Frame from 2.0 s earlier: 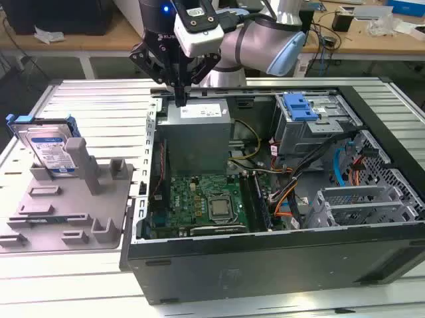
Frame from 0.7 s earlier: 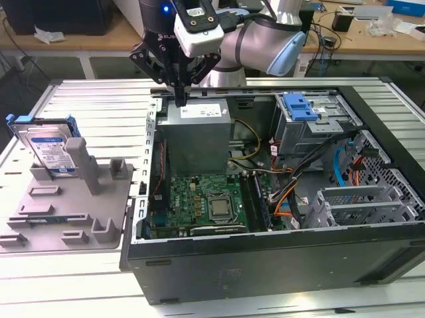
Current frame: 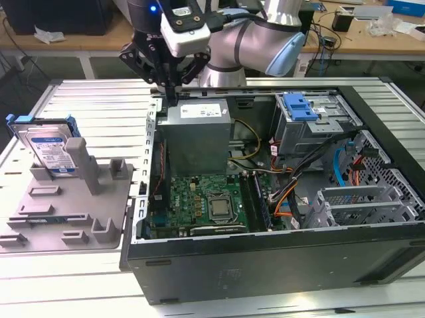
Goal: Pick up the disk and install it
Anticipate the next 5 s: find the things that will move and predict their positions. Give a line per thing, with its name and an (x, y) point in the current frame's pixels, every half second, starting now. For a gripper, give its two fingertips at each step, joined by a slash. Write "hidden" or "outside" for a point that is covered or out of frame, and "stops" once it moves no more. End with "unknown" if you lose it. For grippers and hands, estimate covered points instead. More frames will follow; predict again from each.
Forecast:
gripper: (173, 105)/(172, 105) (159, 104)/(159, 104) (145, 103)/(144, 103) (132, 102)/(132, 102) (121, 101)/(120, 101) (107, 99)/(107, 99) (97, 98)/(97, 98) (85, 97)/(85, 97) (73, 96)/(73, 96) (61, 96)/(60, 96) (47, 96)/(46, 96)

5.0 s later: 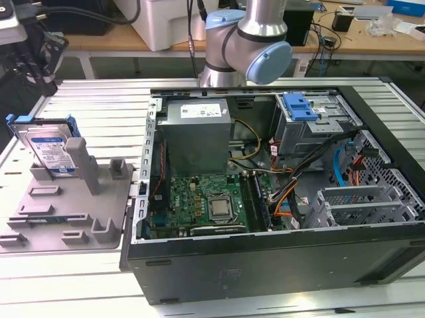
gripper: (47, 96)/(46, 96) (37, 95)/(36, 95) (30, 95)/(30, 95) (30, 95)/(29, 95) (29, 95)/(29, 95) stops

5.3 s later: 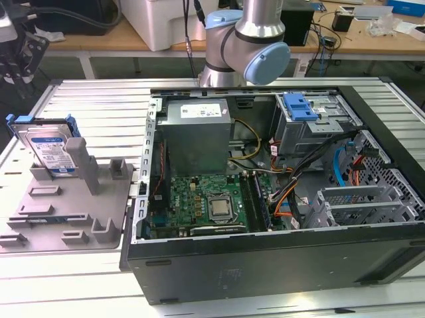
gripper: (26, 96)/(26, 96) (26, 97)/(25, 97) (25, 98)/(25, 98) (25, 98)/(25, 98) (25, 99)/(24, 99) (24, 99)/(24, 99) (24, 100)/(24, 100) (24, 100)/(24, 100) (28, 98)/(20, 103) (33, 95)/(14, 106) (33, 93)/(14, 107)

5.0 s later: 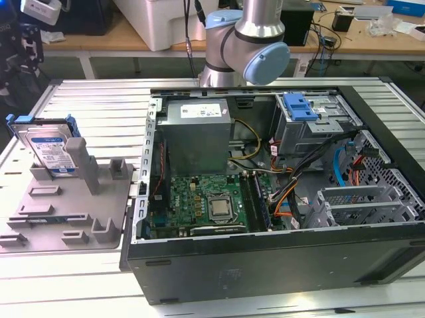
gripper: (33, 93)/(14, 107) (32, 94)/(15, 108) (31, 94)/(17, 108) (29, 94)/(16, 109) (26, 95)/(14, 109) (23, 96)/(12, 110) (21, 97)/(10, 111) stops

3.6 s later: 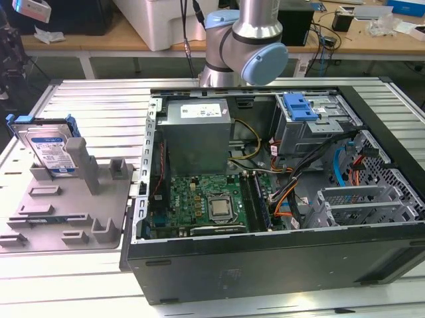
gripper: (21, 97)/(10, 111) (21, 97)/(11, 111) (21, 98)/(11, 113) (21, 100)/(12, 114) (21, 102)/(11, 116) (21, 103)/(11, 118) (22, 104)/(12, 119) (23, 105)/(13, 120) (25, 106)/(14, 121) (26, 108)/(16, 122) (26, 110)/(16, 124)

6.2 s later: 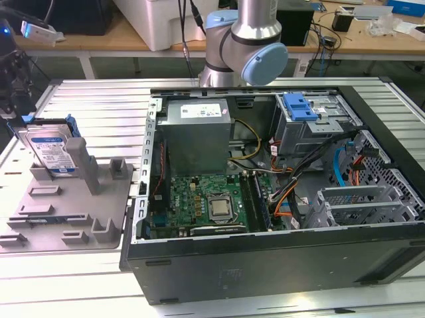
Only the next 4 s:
gripper: (27, 114)/(17, 129) (28, 116)/(19, 130) (29, 117)/(20, 132) (30, 118)/(21, 133) (31, 120)/(22, 135) (31, 124)/(24, 136) (32, 125)/(25, 137) stops

